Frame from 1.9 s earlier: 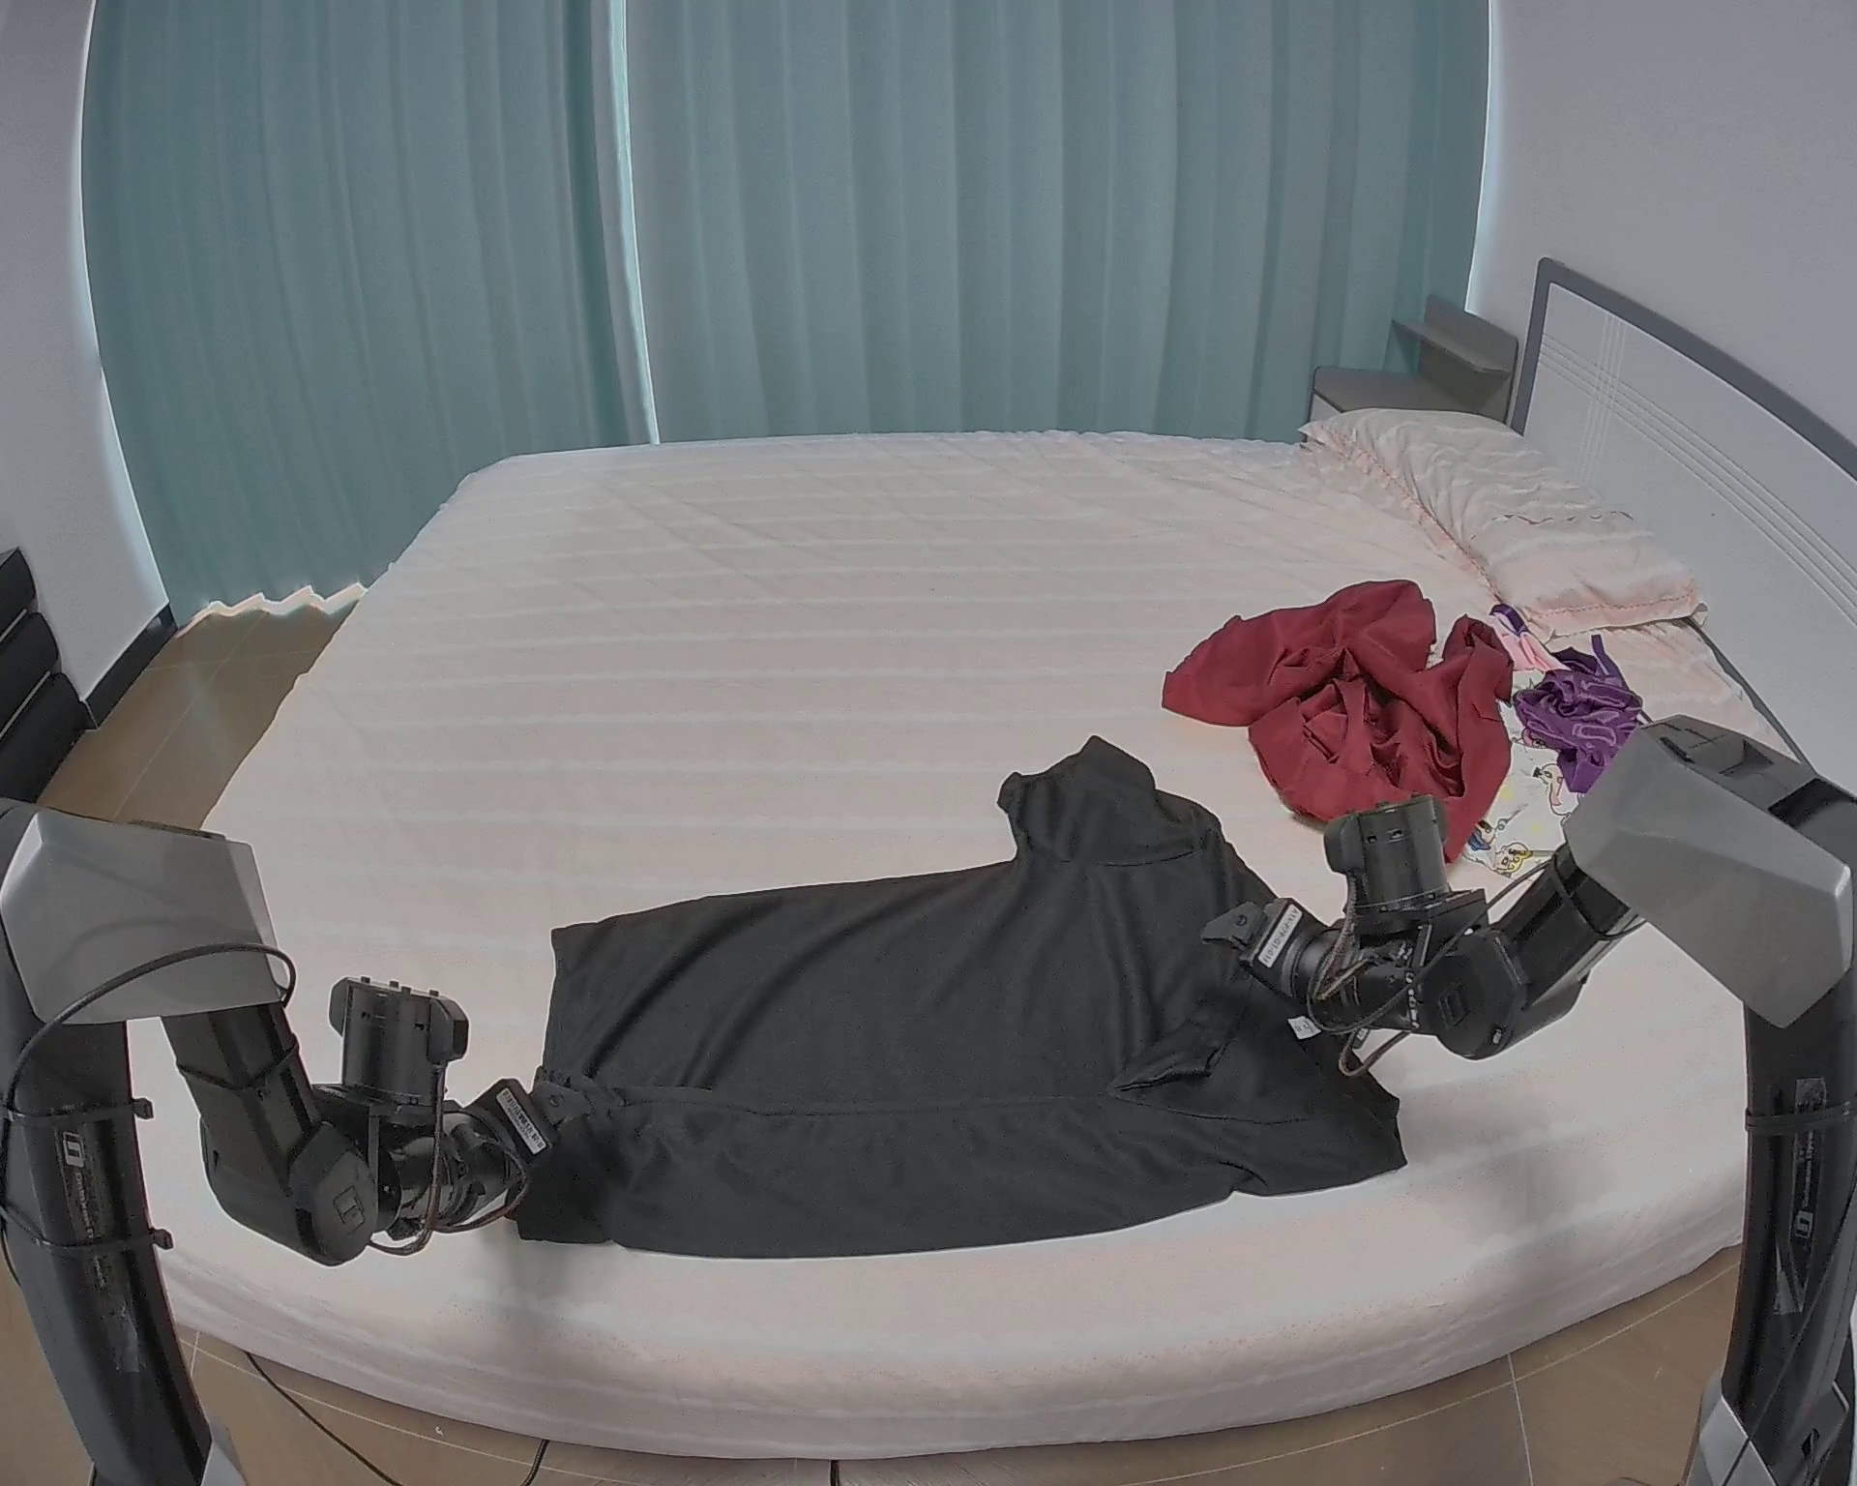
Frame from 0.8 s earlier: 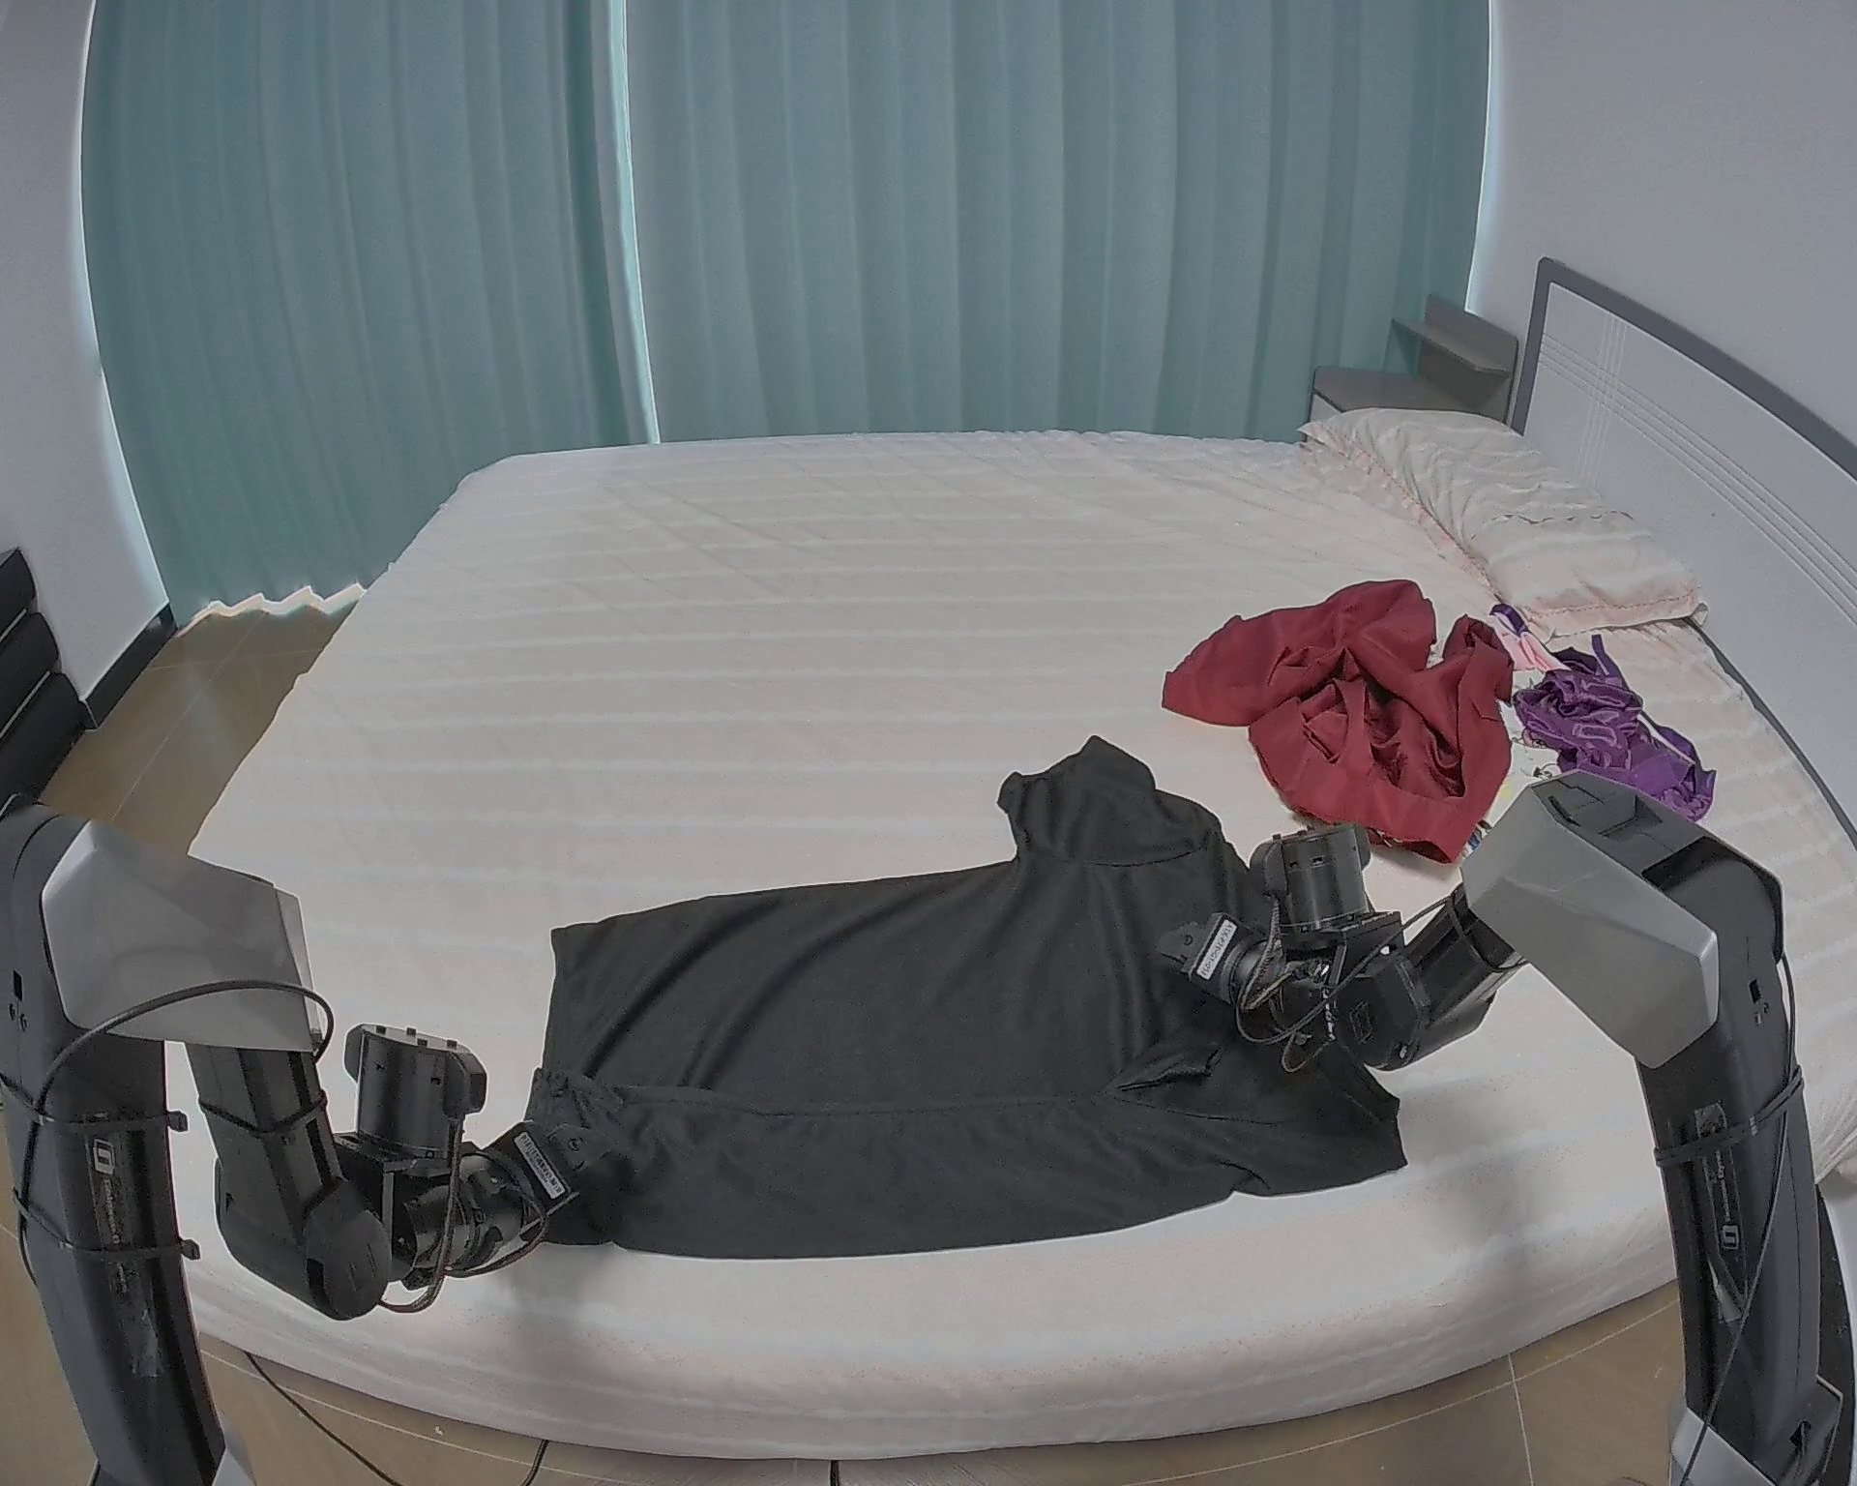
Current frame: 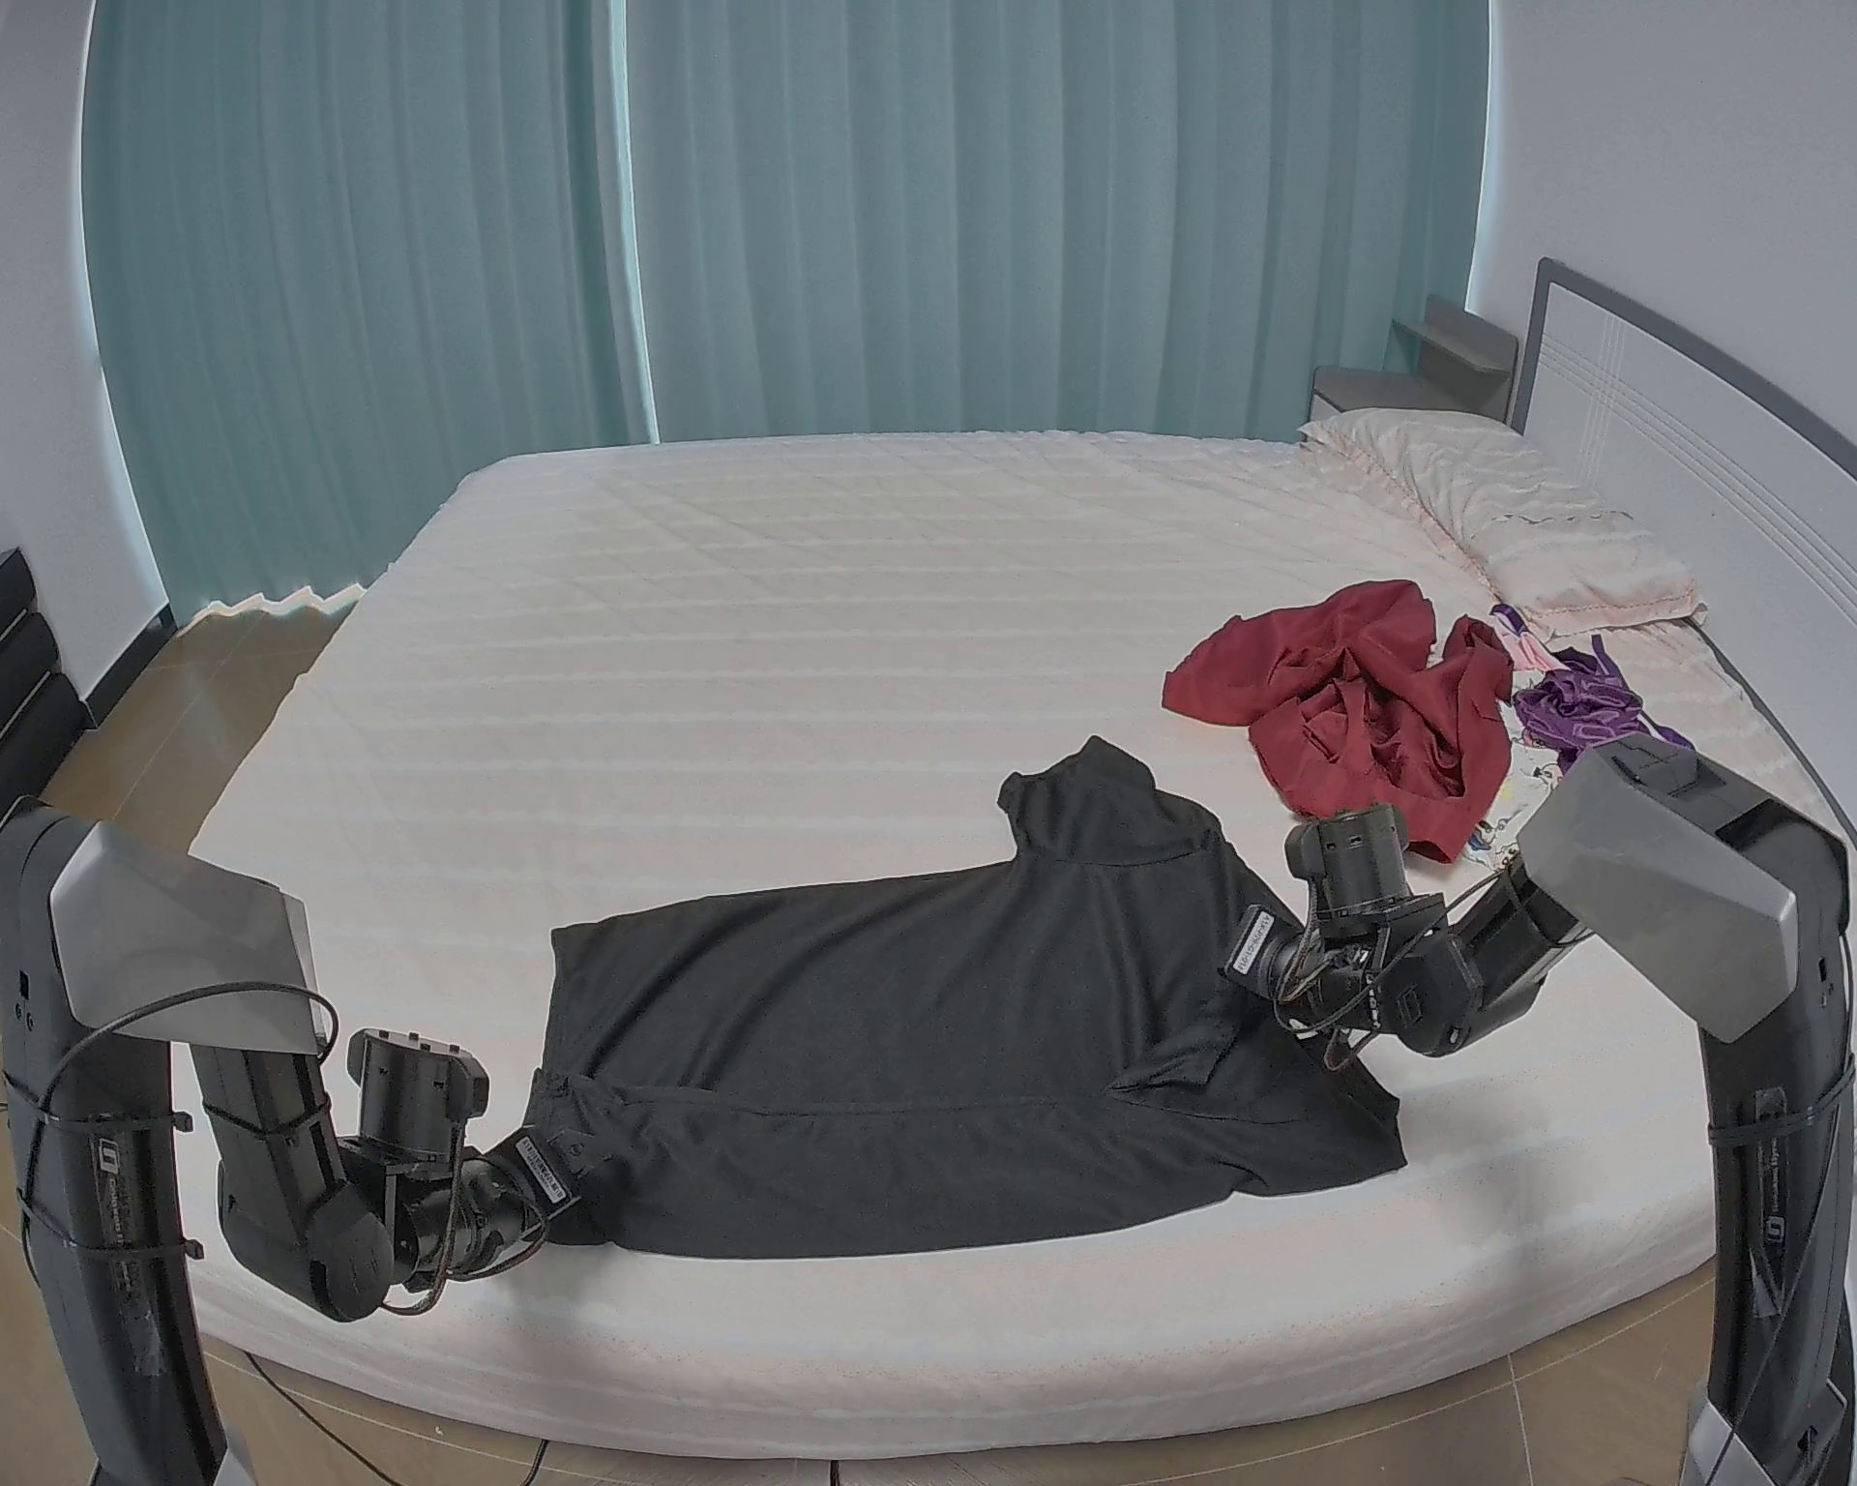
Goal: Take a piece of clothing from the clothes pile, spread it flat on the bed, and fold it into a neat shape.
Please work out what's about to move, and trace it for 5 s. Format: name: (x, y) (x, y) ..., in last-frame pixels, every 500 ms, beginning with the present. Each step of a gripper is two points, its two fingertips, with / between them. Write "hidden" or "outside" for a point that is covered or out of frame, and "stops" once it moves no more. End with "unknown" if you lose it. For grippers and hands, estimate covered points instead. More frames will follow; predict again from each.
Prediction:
robot's right gripper: (1246, 968)/(1251, 971) (1282, 980)/(1287, 983) (1307, 1065)/(1313, 1068) (1271, 1126)/(1390, 1167) (1259, 1100)/(1367, 1138) (1265, 1087)/(1366, 1129) (1249, 1062)/(1349, 1105) (1289, 1084)/(1294, 1086) (1312, 1045)/(1317, 1047) (1308, 1029)/(1348, 1047) (1276, 1077)/(1363, 1138)

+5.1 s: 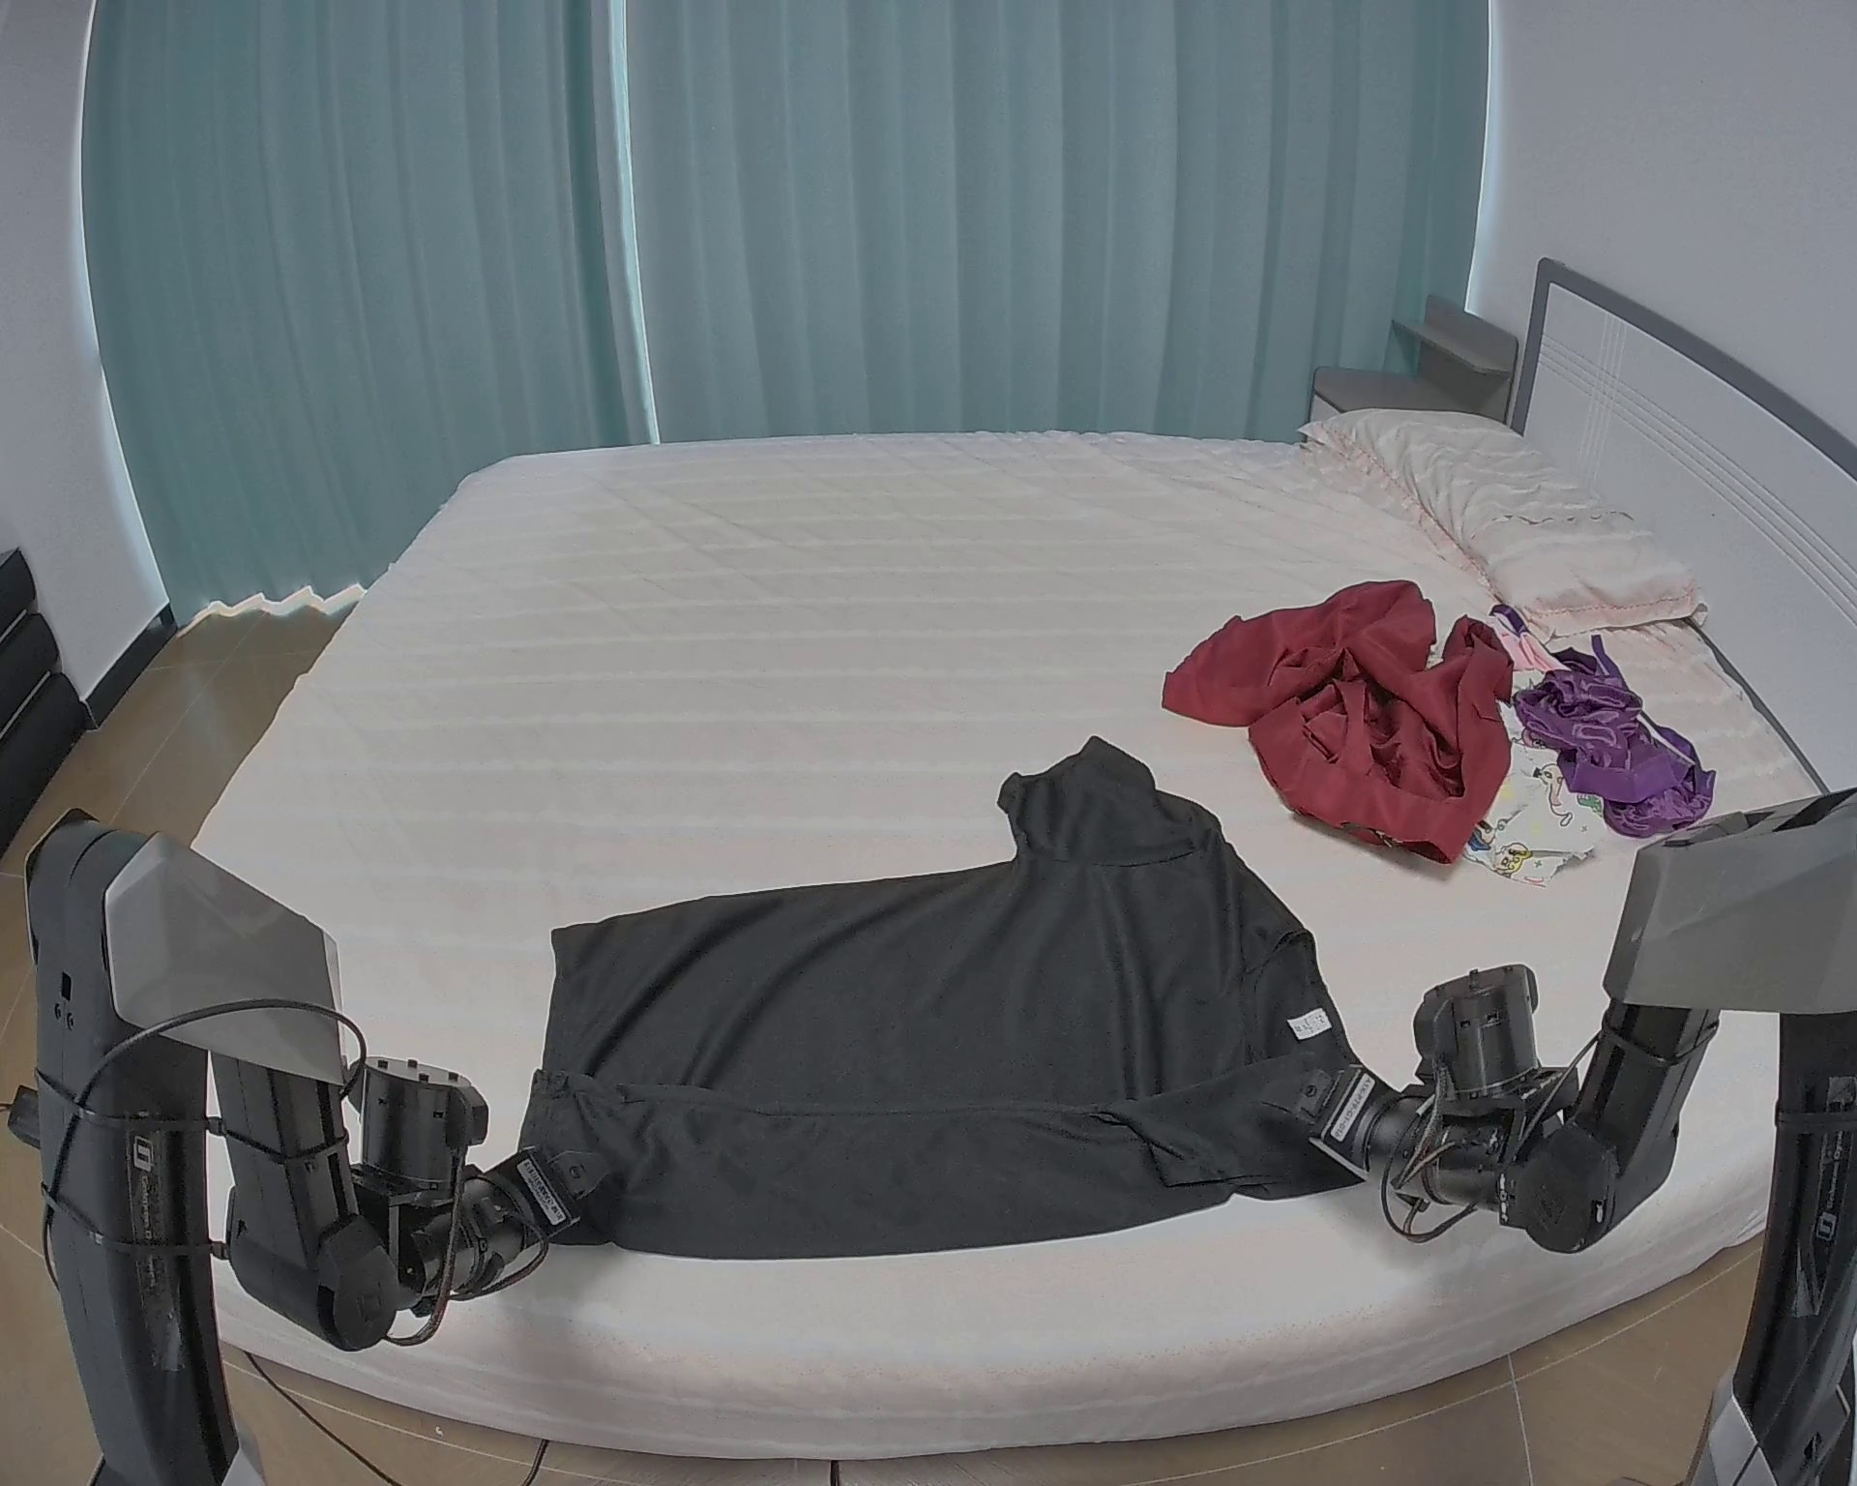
robot's left gripper: (502, 1223)/(599, 1167) (503, 1223)/(599, 1167) (503, 1223)/(600, 1167) (503, 1223)/(600, 1167) (503, 1222)/(600, 1165) (492, 1188)/(589, 1133) (492, 1189)/(595, 1162) (531, 1213)/(537, 1212) (509, 1242)/(515, 1241) (456, 1225)/(563, 1206) (482, 1129)/(584, 1093)
robot's right gripper: (1271, 1090)/(1358, 1154) (1243, 1116)/(1328, 1188) (1205, 1092)/(1288, 1166) (1275, 1145)/(1280, 1149) (1273, 1162)/(1278, 1166) (1267, 1119)/(1344, 1185) (1269, 1132)/(1348, 1197) stops

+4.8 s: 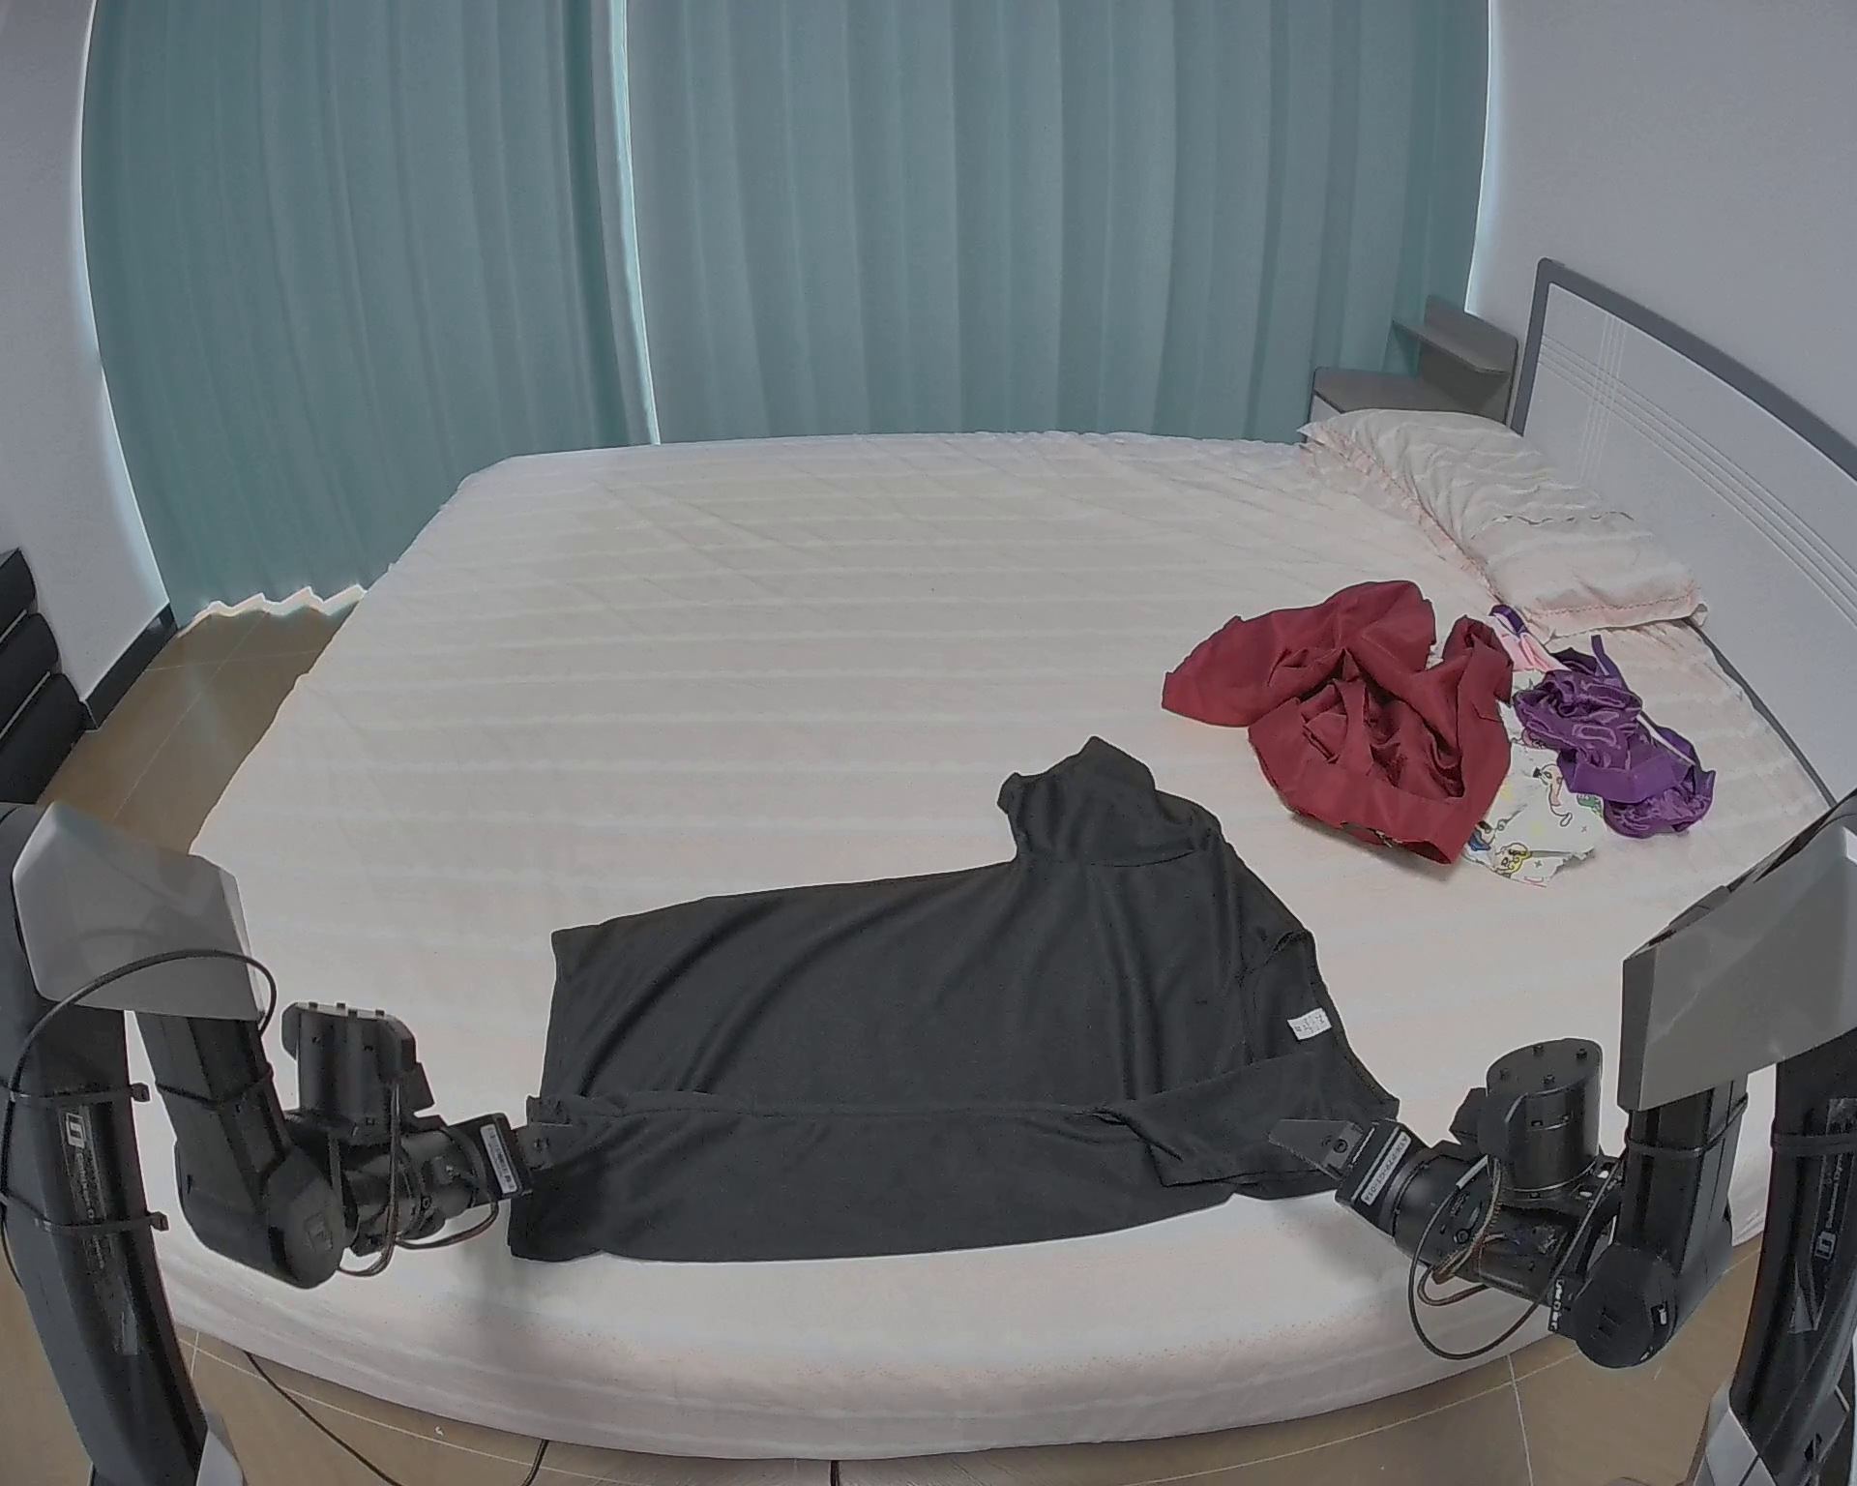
robot's left gripper: (461, 1166)/(566, 1137) (510, 1091)/(606, 1052) (556, 1088)/(564, 1085) (552, 1093)/(558, 1090) (549, 1095)/(555, 1093) (547, 1091)/(552, 1088) (526, 1081)/(532, 1079) (519, 1090)/(543, 1080) (476, 1103)/(571, 1062) (465, 1082)/(557, 1041) (462, 1080)/(552, 1039)
robot's right gripper: (1282, 1127)/(1360, 1192) (1276, 1136)/(1359, 1193) (1299, 1097)/(1386, 1139) (1290, 1030)/(1377, 1052) (1247, 1060)/(1326, 1068) (1290, 1055)/(1295, 1056) (1310, 1024)/(1314, 1025) (1300, 1034)/(1311, 1037) (1299, 980)/(1372, 1030) (1349, 959)/(1408, 1031) (1344, 963)/(1402, 1035)

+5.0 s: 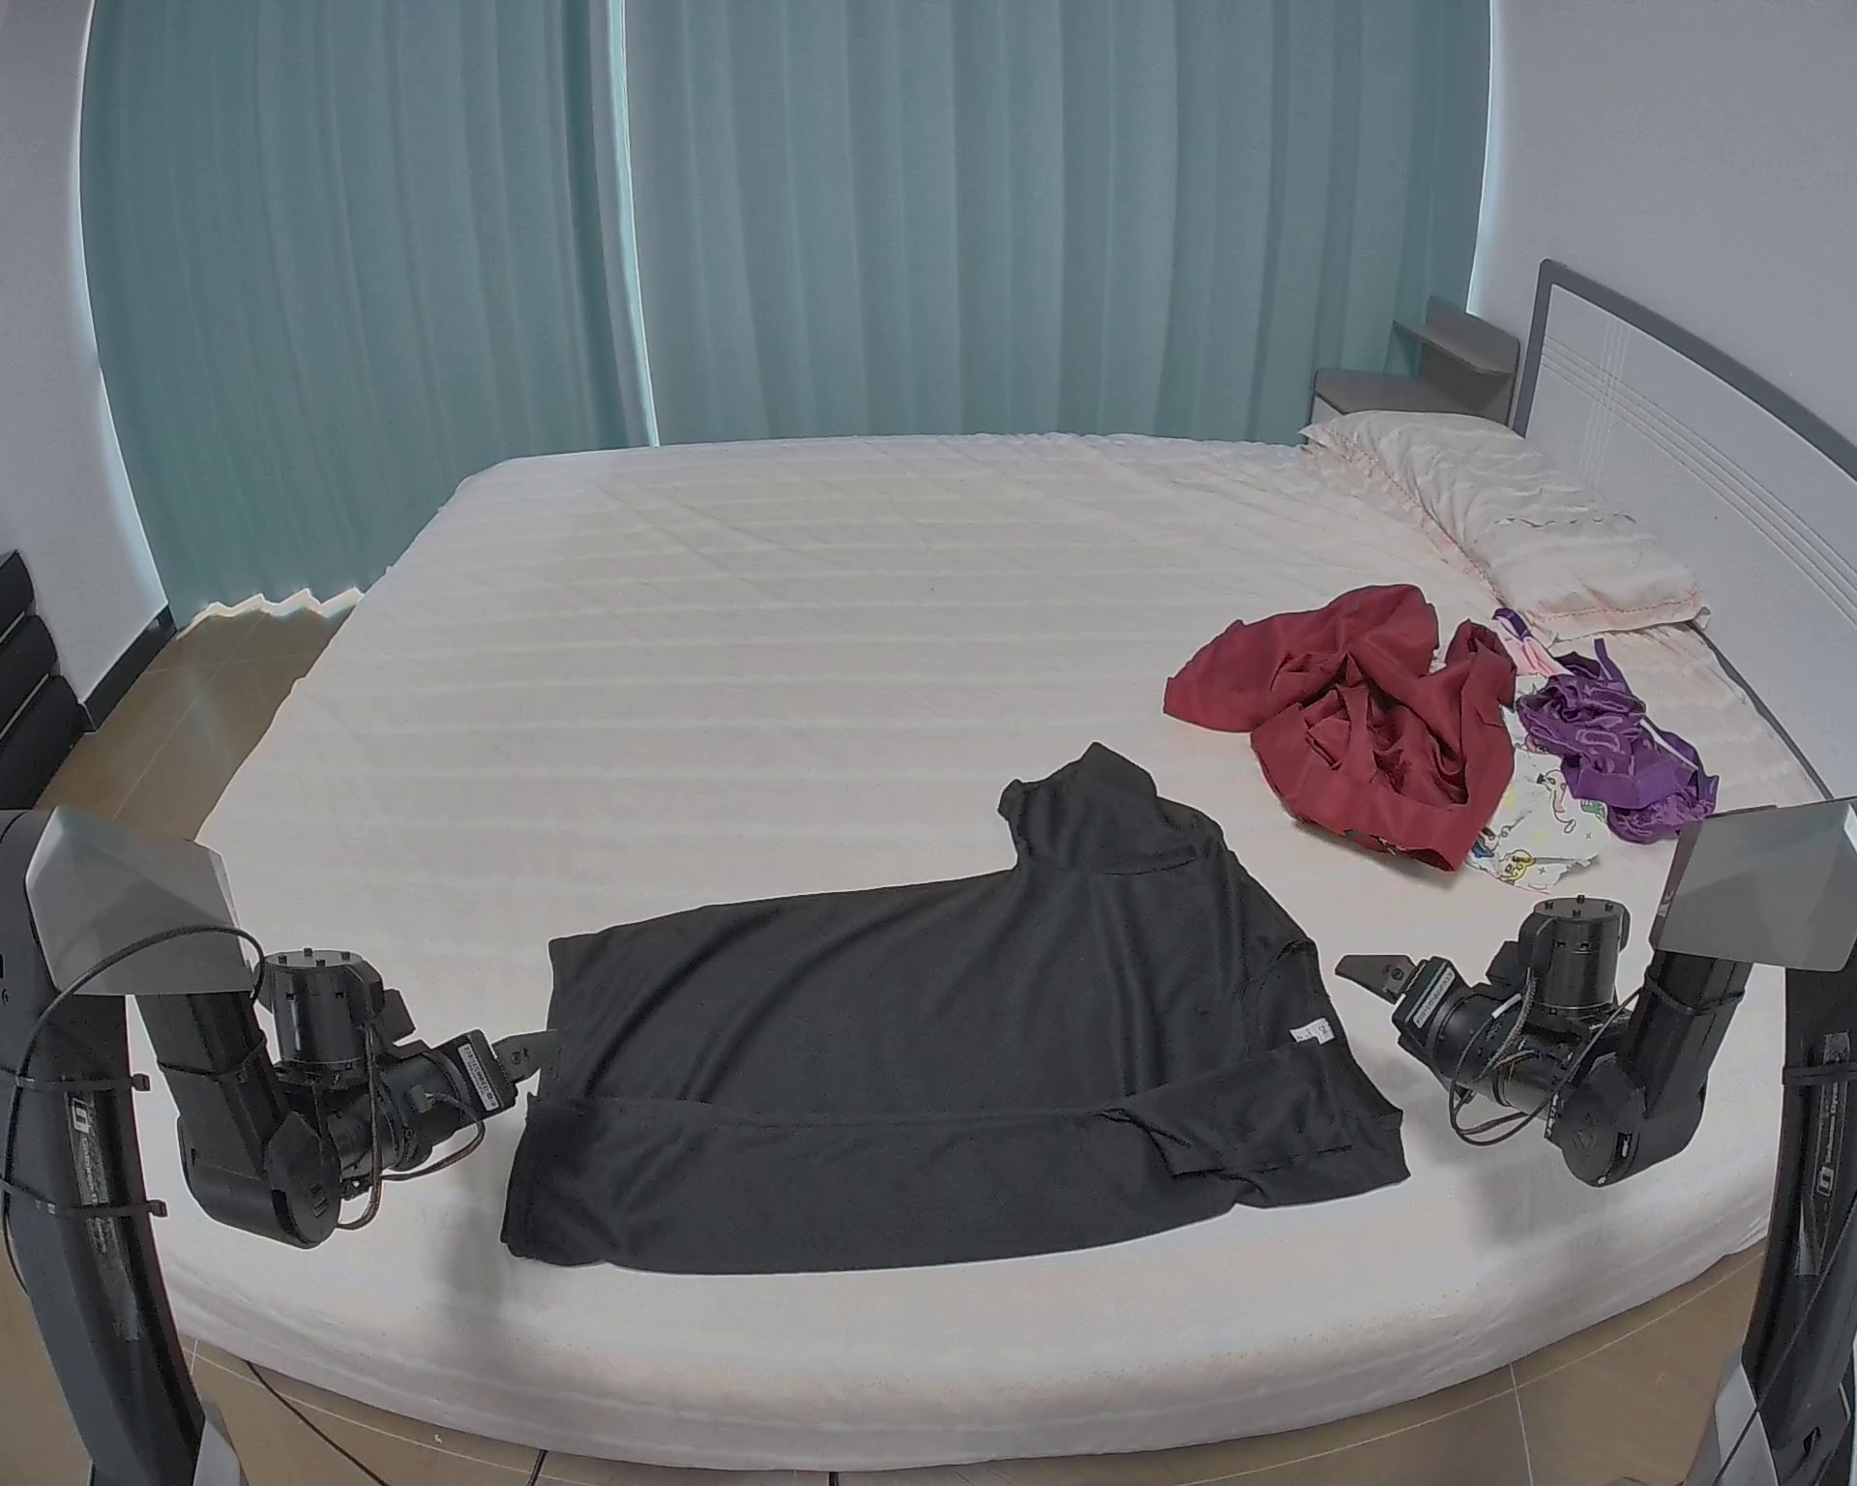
black T-shirt: (972, 1056) (972, 1133) (972, 1173) (972, 1173) (972, 1173) (970, 1172) (966, 1170) (966, 1170) (966, 1170) (960, 1163) (954, 1154)
robot's left gripper: (462, 1080)/(552, 1039) (453, 1070)/(541, 1027) (467, 1058)/(546, 1003) (497, 1069)/(584, 1019) (535, 1063)/(569, 1044) (537, 1037)/(542, 1035) (521, 1021)/(525, 1017) (520, 1032)/(525, 1028) (523, 1031)/(527, 1028) (500, 1003)/(505, 999) (486, 988)/(490, 985)
robot's right gripper: (1344, 963)/(1402, 1035) (1341, 971)/(1401, 1041) (1335, 979)/(1395, 1048) (1331, 981)/(1392, 1050) (1324, 984)/(1388, 1049) (1259, 959)/(1337, 1011) (1218, 895)/(1309, 919) (1169, 908)/(1264, 920) (1224, 906)/(1229, 907) (1258, 886)/(1263, 887) (1275, 872)/(1280, 873)

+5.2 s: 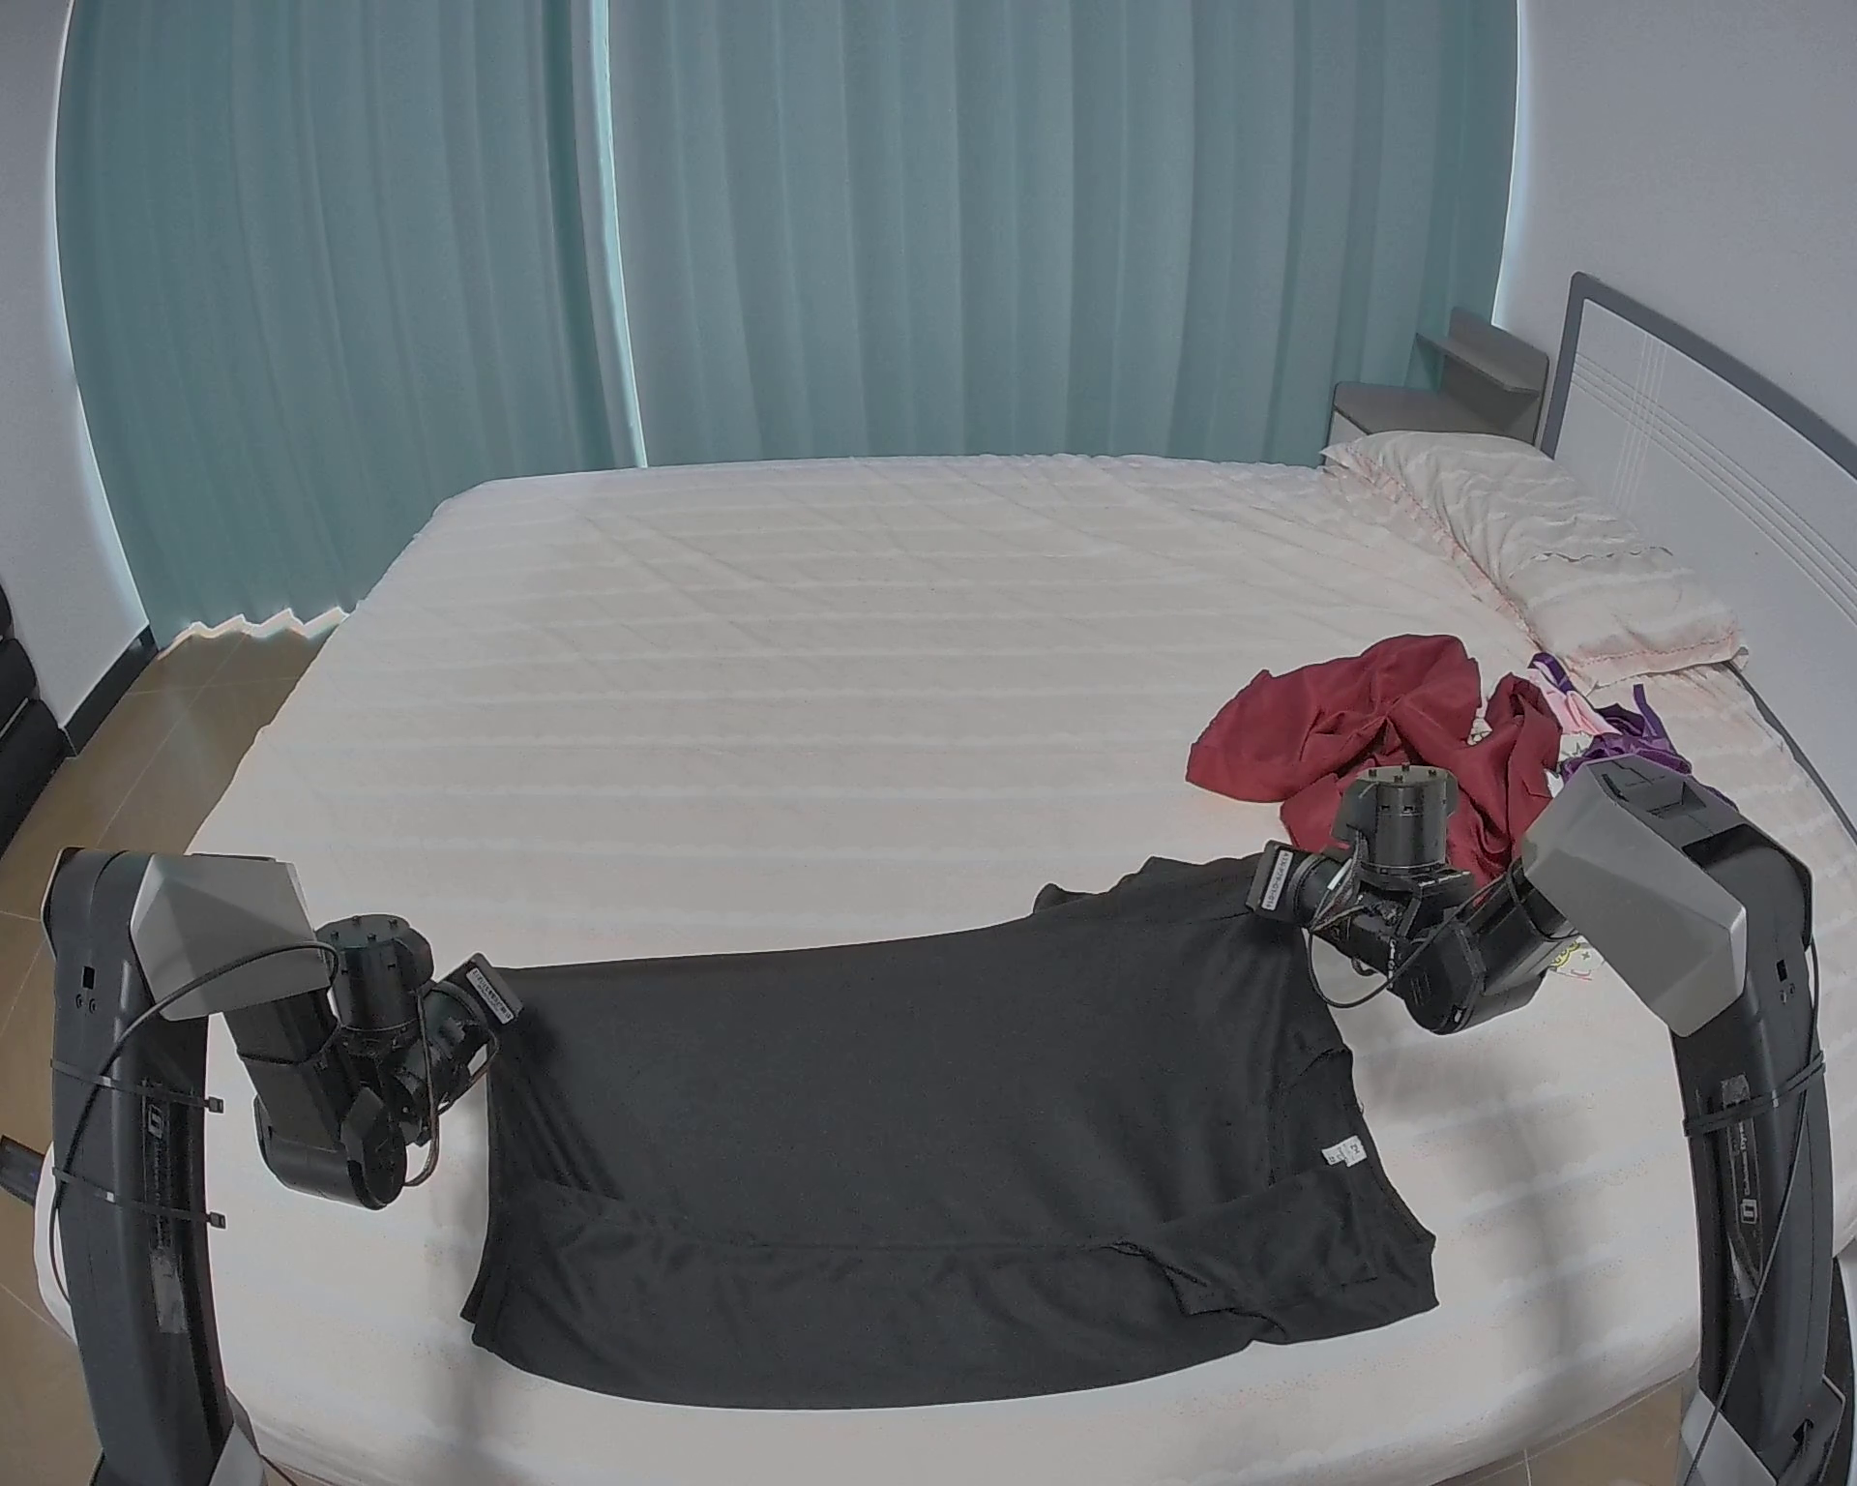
black T-shirt: (952, 1149) (952, 1149) (954, 1170) (955, 1195) (953, 1215) stops
robot's left gripper: (478, 979)/(482, 976) (477, 975)/(482, 972) (483, 998)/(487, 995) (481, 1041)/(486, 1038) (474, 1083)/(479, 1082) (485, 1135)/(491, 1134) (447, 1151)/(540, 1137) (450, 1123)/(514, 1069) (460, 1095)/(530, 1042) stops
robot's right gripper: (1274, 863)/(1280, 864) (1284, 873)/(1289, 874) (1299, 914)/(1304, 915) (1313, 1003)/(1318, 1004) (1322, 1082)/(1327, 1083) (1319, 1126)/(1325, 1127) (1288, 1121)/(1378, 1126) (1270, 1053)/(1354, 1080) (1220, 1082)/(1307, 1103) (1257, 1101)/(1279, 1107) (1293, 1131)/(1297, 1132)

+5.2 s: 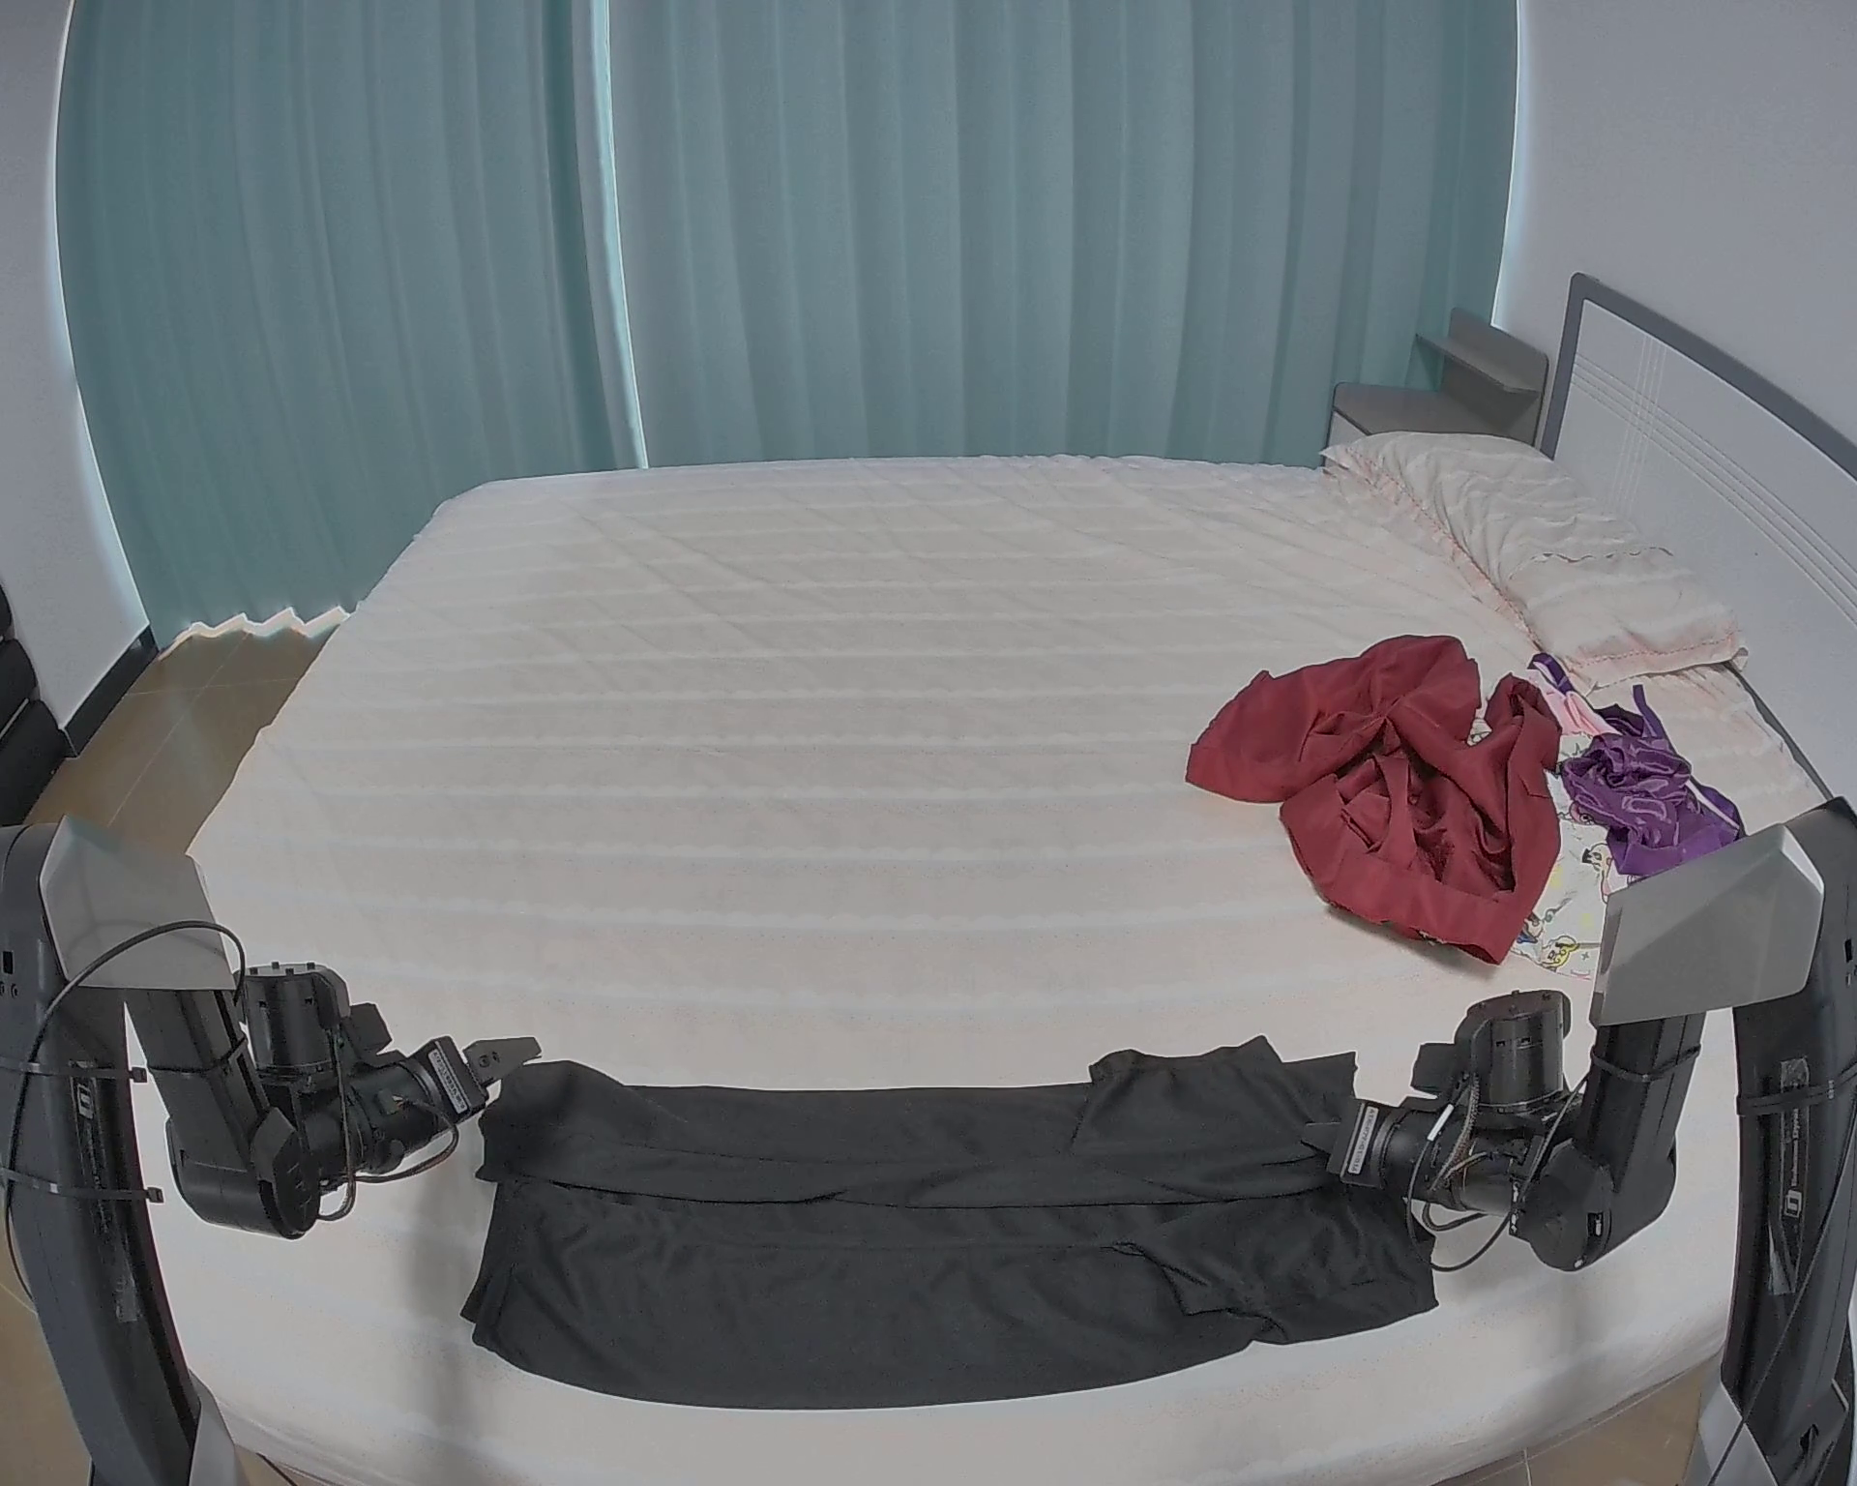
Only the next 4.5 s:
robot's left gripper: (460, 1096)/(533, 1047) (460, 1099)/(537, 1052) (465, 1123)/(555, 1092) (469, 1121)/(564, 1103) (502, 1149)/(508, 1149) (488, 1118)/(493, 1118) (484, 1166)/(489, 1168) (458, 1208)/(463, 1209) stops
robot's right gripper: (1308, 1128)/(1313, 1130) (1302, 1148)/(1335, 1155) (1279, 1120)/(1368, 1141) (1277, 1124)/(1366, 1145) (1276, 1126)/(1366, 1146) (1286, 1124)/(1374, 1146) (1293, 1124)/(1381, 1147) (1303, 1114)/(1388, 1143) (1257, 1134)/(1339, 1160) (1314, 1121)/(1319, 1123)

